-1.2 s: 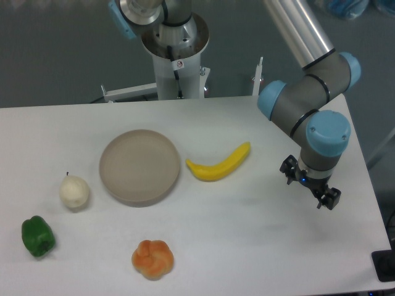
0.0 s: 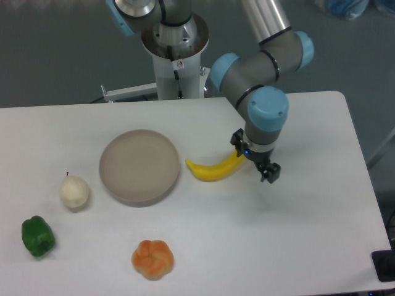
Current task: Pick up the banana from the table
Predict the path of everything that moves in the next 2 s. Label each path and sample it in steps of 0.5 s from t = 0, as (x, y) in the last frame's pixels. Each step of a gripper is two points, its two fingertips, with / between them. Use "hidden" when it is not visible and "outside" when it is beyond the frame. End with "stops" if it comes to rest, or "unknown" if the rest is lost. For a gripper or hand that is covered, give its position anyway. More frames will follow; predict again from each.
yellow banana: (220, 165) (220, 165) (221, 166) (226, 168) (246, 173)
gripper: (262, 177)/(240, 155) (243, 176)/(221, 155) (233, 176)/(212, 156) (230, 169)/(228, 167) (254, 171)/(252, 169)

